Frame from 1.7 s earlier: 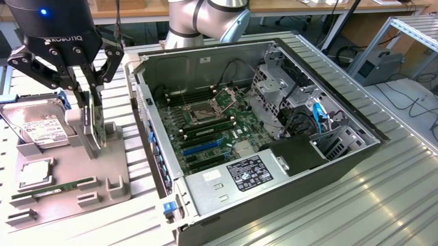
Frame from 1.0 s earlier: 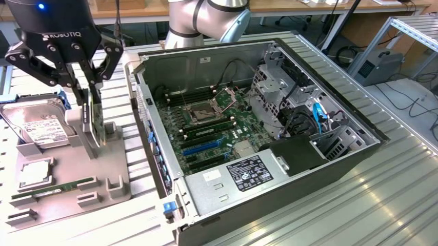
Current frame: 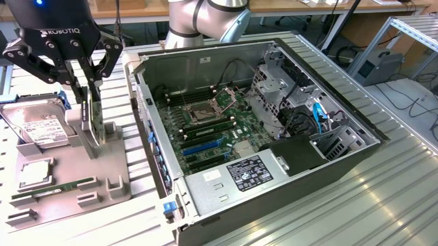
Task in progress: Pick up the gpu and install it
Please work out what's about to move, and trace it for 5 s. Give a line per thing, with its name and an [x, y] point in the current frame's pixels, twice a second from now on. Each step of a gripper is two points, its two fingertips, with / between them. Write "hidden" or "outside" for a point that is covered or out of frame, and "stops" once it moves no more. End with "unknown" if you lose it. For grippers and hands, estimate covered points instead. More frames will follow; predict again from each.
graphics card: [91, 115] [90, 113] [90, 112] [89, 110] [89, 109] [89, 108] [88, 107] [87, 106] [87, 105] stops
gripper: [96, 98]/[84, 100] [95, 96]/[83, 98] [95, 95]/[83, 97] [94, 94]/[82, 96] [94, 93]/[82, 95] [94, 92]/[81, 94] [93, 91]/[81, 93] [93, 90]/[81, 91] [92, 89]/[80, 90] stops

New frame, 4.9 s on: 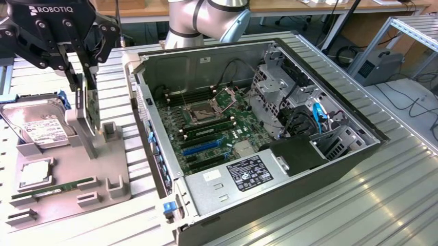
graphics card: [86, 103] [86, 102] [86, 101] [85, 99] [85, 98] [85, 98] [88, 97] [92, 96] [95, 96] [98, 95] [101, 94]
gripper: [92, 86]/[79, 88] [91, 85]/[79, 87] [91, 84]/[78, 86] [90, 83]/[78, 85] [90, 82]/[77, 84] [91, 82]/[78, 83] [94, 81]/[82, 83] [98, 81]/[85, 82] [101, 80]/[88, 82] [104, 80]/[91, 81] [106, 80]/[94, 81]

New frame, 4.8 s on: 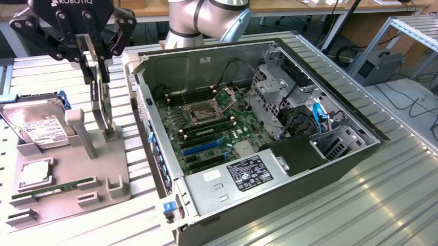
graphics card: [100, 94] [102, 94] [104, 93] [107, 93] [109, 92] [112, 91] [115, 91] [117, 91] [119, 90] [121, 90] [123, 90]
gripper: [105, 80]/[93, 81] [108, 79]/[95, 81] [110, 79]/[98, 80] [112, 79]/[100, 80] [115, 78]/[103, 79] [118, 78]/[106, 79] [120, 77]/[108, 79] [122, 77]/[111, 78] [125, 77]/[113, 78] [127, 76]/[115, 78] [129, 76]/[117, 77]

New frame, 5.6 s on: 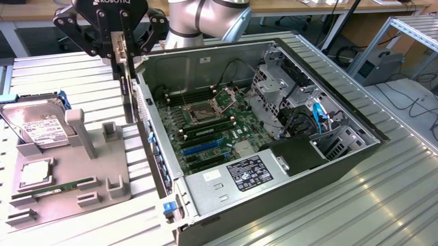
graphics card: [125, 89] [127, 89] [129, 89] [131, 88] [133, 88] [136, 88] [140, 87] [143, 87] [146, 87] [149, 87] [150, 87]
gripper: [131, 76]/[120, 77] [133, 76]/[122, 77] [135, 76]/[123, 77] [136, 76]/[125, 77] [137, 76]/[126, 77] [140, 76]/[129, 77] [144, 75]/[133, 76] [147, 75]/[136, 76] [150, 75]/[139, 76] [152, 75]/[141, 76] [153, 75]/[142, 76]

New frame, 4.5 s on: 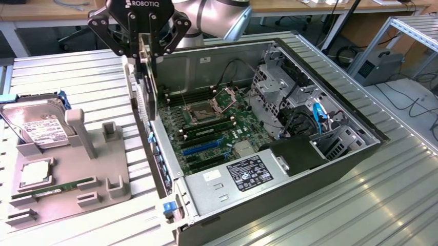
graphics card: [149, 87] [150, 87] [152, 86] [153, 86] [155, 86] [158, 86] [161, 86] [163, 85] [165, 85] [167, 85] [170, 85]
gripper: [152, 75]/[141, 76] [153, 75]/[142, 76] [153, 75]/[142, 76] [155, 75]/[144, 76] [158, 74]/[148, 75] [161, 74]/[151, 75] [164, 74]/[153, 75] [166, 74]/[156, 74] [167, 73]/[157, 74] [169, 73]/[159, 74] [172, 74]/[161, 74]

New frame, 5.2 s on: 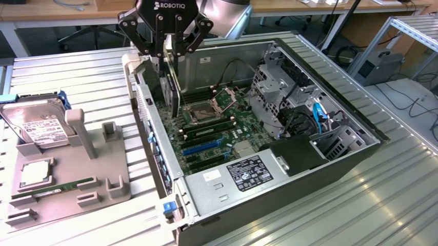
graphics card: [171, 85] [174, 85] [178, 85] [181, 86] [184, 86] [187, 87] [191, 87] [195, 87] [198, 88] [200, 88] [203, 89]
gripper: [173, 74]/[163, 74] [177, 74]/[168, 75] [180, 74]/[170, 75] [183, 75]/[174, 76] [186, 75]/[177, 76] [190, 76]/[180, 76] [193, 76]/[184, 77] [196, 76]/[187, 77] [199, 76]/[190, 77] [202, 76]/[193, 77] [204, 76]/[196, 77]

